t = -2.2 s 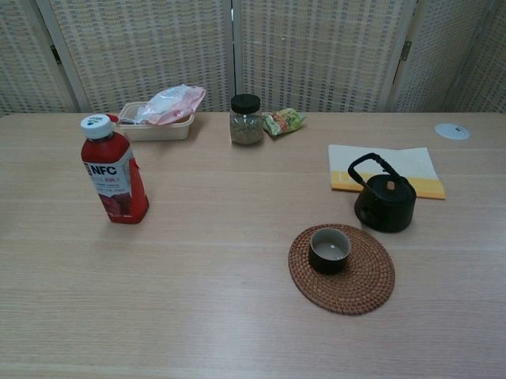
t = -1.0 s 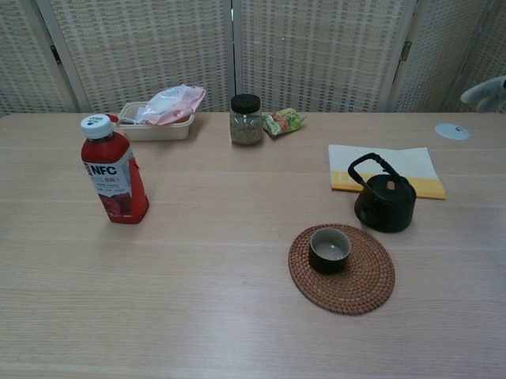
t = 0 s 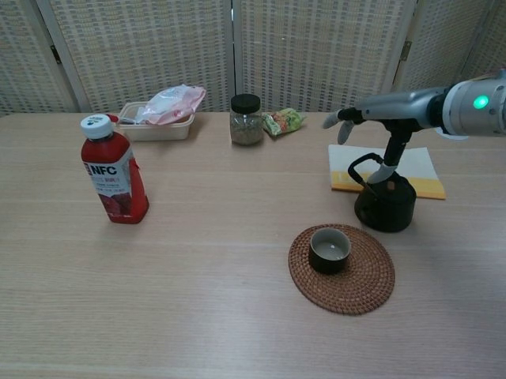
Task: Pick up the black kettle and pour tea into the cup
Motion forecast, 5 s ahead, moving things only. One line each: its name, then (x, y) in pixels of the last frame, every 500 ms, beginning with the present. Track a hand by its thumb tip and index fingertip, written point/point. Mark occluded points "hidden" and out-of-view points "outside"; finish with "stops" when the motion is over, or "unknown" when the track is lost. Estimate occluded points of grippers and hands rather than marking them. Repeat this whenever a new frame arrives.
black kettle: (384, 198) (384, 198) (385, 198) (386, 197) (389, 201) (391, 204) (391, 204) (391, 204) (397, 201) stops
right robot hand: (368, 182)/(341, 144) (359, 197)/(340, 167) (366, 195)/(354, 170) (380, 188)/(370, 166) (414, 196)/(391, 164) (439, 209)/(407, 175) (450, 219)/(417, 193) (453, 226)/(423, 201) (450, 231)/(415, 202) (446, 235)/(412, 206) (446, 244)/(413, 213)

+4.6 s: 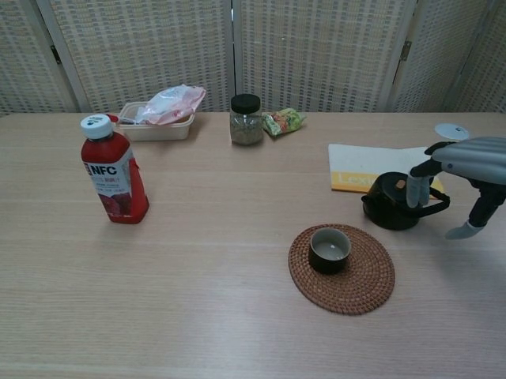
black kettle: (398, 201) (398, 201) (399, 205) (401, 207) (402, 209) (403, 211) (403, 212) (404, 212) (406, 211) (404, 206) (405, 205)
right robot hand: (446, 236)/(412, 207) (446, 246)/(414, 214) (451, 254)/(420, 226) (454, 259)/(429, 231) (456, 262)/(438, 236) (455, 260)/(448, 236) (437, 251)/(459, 227) (411, 239)/(452, 208) (395, 221)/(440, 188) (387, 207)/(436, 173) (384, 186)/(434, 170)

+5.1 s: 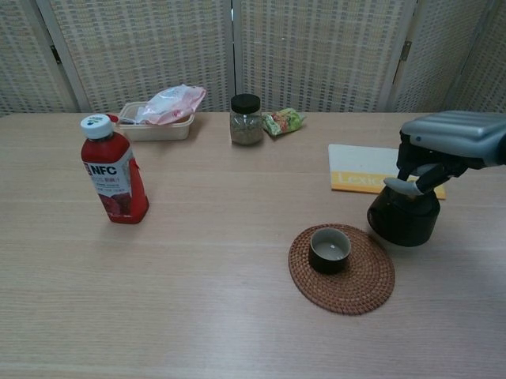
black kettle: (406, 205) (405, 211) (390, 207) (377, 204) (369, 198) (361, 195) (361, 195) (361, 193) (357, 189) stops
right robot hand: (384, 181)/(433, 170) (378, 182)/(427, 172) (362, 185)/(407, 173) (347, 187)/(391, 172) (338, 187)/(379, 168) (328, 190)/(366, 168) (327, 197)/(363, 175) (328, 197)/(361, 175) (326, 200)/(357, 178) (324, 201)/(354, 180) (324, 202)/(355, 182)

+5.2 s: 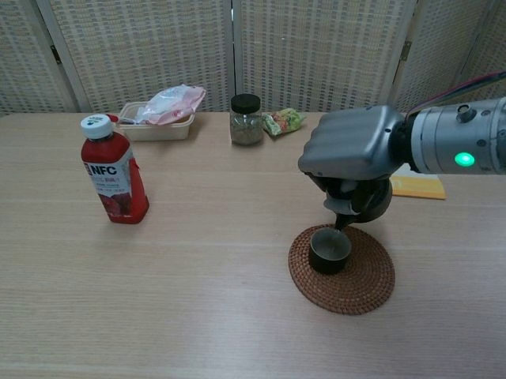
black kettle: (357, 191) (365, 199) (404, 192) (438, 184) (435, 196) (434, 204) (440, 207) (443, 213) (445, 217) stops
right robot hand: (324, 203)/(355, 182) (330, 193)/(370, 171) (376, 167)/(421, 151) (418, 155)/(465, 141) (421, 171)/(470, 153) (422, 187)/(468, 164) (431, 207)/(474, 170) (434, 215)/(476, 177) (436, 221)/(474, 188) (437, 220)/(450, 193) (460, 193)/(448, 158)

